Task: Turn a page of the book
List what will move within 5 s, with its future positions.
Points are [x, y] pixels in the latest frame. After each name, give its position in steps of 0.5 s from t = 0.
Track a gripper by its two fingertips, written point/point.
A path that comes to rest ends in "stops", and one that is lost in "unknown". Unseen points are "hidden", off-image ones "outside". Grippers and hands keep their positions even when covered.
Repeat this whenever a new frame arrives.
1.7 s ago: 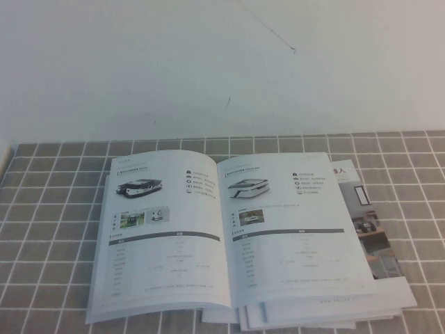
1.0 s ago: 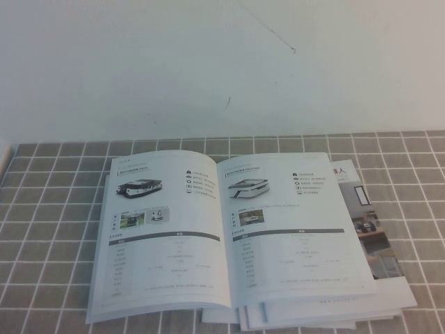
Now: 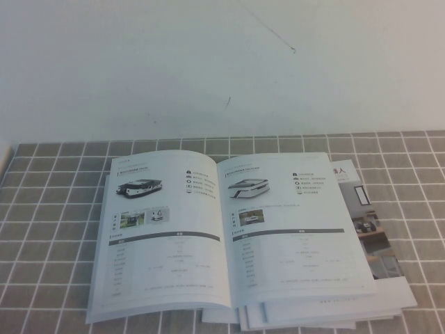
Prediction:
open product catalogue: [226, 232] [226, 232] [226, 232] [226, 232] [226, 232] [226, 232] [226, 232] [226, 234] [227, 239] stops
robot's left gripper: outside outside outside outside outside outside [150, 183]/[150, 183] [173, 204]/[173, 204] [183, 230]/[183, 230] [185, 212]/[185, 212] [185, 238]/[185, 238]
robot's right gripper: outside outside outside outside outside outside [351, 213]/[351, 213] [325, 224]/[325, 224] [343, 265]/[343, 265] [353, 239]/[353, 239] [334, 217]/[343, 214]

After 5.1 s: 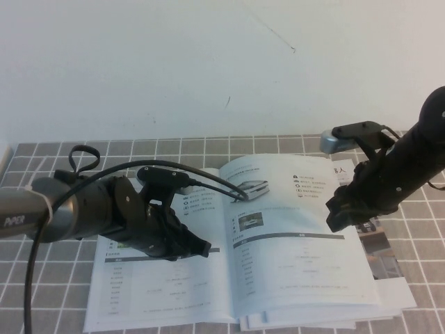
printed book page: [291, 232] [288, 228] [289, 229] [290, 231] [291, 232] [288, 229] [291, 232] [292, 232] [290, 230] [285, 222] [289, 212]
robot's right gripper: [331, 224]/[348, 219] [345, 230]/[368, 227] [331, 233]/[352, 231] [330, 238]/[351, 236] [332, 240]/[353, 237] [328, 244]/[348, 242] [317, 238]/[337, 236] [331, 236]/[351, 233] [338, 245]/[358, 241] [323, 239]/[341, 237] [320, 206]/[338, 204]

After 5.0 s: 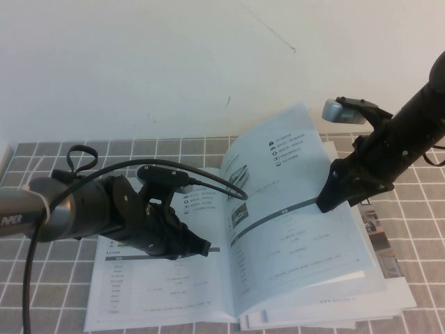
printed book page: [289, 212] [289, 227] stops
robot's right gripper: [320, 206]/[338, 204] [331, 183]/[350, 180] [327, 219]/[347, 217] [322, 229]/[342, 228] [329, 230]/[348, 229] [326, 239]/[344, 240] [340, 221]/[355, 225] [338, 222]/[352, 226] [343, 227]/[357, 230] [341, 234]/[356, 238] [340, 223]/[353, 227]

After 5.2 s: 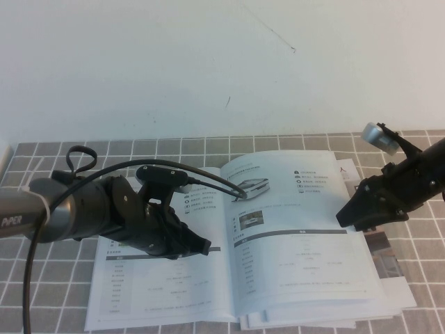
printed book page: [289, 228] [289, 228] [292, 232] [291, 223] [291, 214] [286, 209] [273, 200] [240, 197] [236, 196] [223, 194] [218, 193]
open product catalogue: [228, 239] [228, 239] [228, 239] [229, 236] [230, 233] [230, 232] [230, 232] [230, 232] [230, 231] [225, 229] [222, 228]
robot's left gripper: [186, 249]/[186, 249] [187, 248]/[187, 248] [187, 248]/[187, 248] [187, 248]/[187, 248] [187, 247]/[187, 247] [187, 247]/[187, 247] [187, 247]/[187, 247] [188, 246]/[188, 246] [182, 241]/[182, 241] [168, 234]/[168, 234] [169, 233]/[169, 233]
robot's right gripper: [340, 222]/[353, 226] [343, 224]/[357, 227] [340, 236]/[353, 239] [323, 204]/[333, 210] [327, 179]/[337, 185] [305, 190]/[315, 195] [286, 157]/[293, 166] [240, 168]/[247, 175] [236, 154]/[242, 162] [224, 159]/[231, 163] [218, 143]/[224, 148]

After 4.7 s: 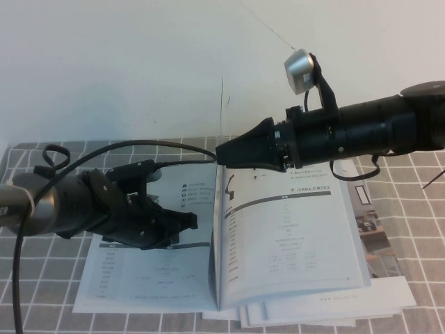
printed book page: [218, 193] [218, 193] [221, 193] [227, 193] [231, 193] [227, 193] [224, 193] [203, 192] [186, 197] [168, 208] [162, 217]
robot's left gripper: [168, 234]/[168, 234] [169, 233]/[169, 233] [162, 197]/[162, 197] [153, 170]/[153, 170] [199, 202]/[200, 202] [290, 247]/[290, 247] [298, 252]/[298, 252] [269, 221]/[269, 221] [252, 230]/[252, 230] [206, 221]/[206, 221] [184, 257]/[184, 257]
robot's right gripper: [219, 153]/[226, 157] [218, 142]/[225, 146] [219, 140]/[226, 145] [223, 157]/[232, 161] [223, 154]/[233, 159] [222, 154]/[231, 159] [221, 157]/[229, 163] [221, 161]/[227, 167] [219, 140]/[225, 143] [285, 234]/[285, 234] [286, 255]/[286, 254]

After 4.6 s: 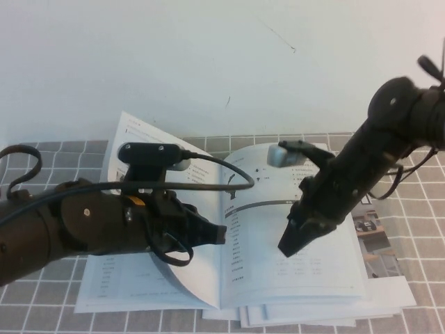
printed book page: [164, 210] [161, 219] [159, 228] [156, 237] stops
robot's left gripper: [199, 220]/[200, 220] [184, 261]/[184, 261] [185, 253]/[185, 253] [202, 183]/[202, 183] [189, 240]/[189, 240] [179, 185]/[179, 185] [49, 112]/[49, 112] outside outside outside outside
robot's right gripper: [283, 250]/[283, 250] [290, 255]/[290, 255] [301, 257]/[301, 257] [302, 257]/[302, 257] [300, 254]/[300, 254] [304, 212]/[305, 212] [433, 101]/[433, 101] outside outside outside outside

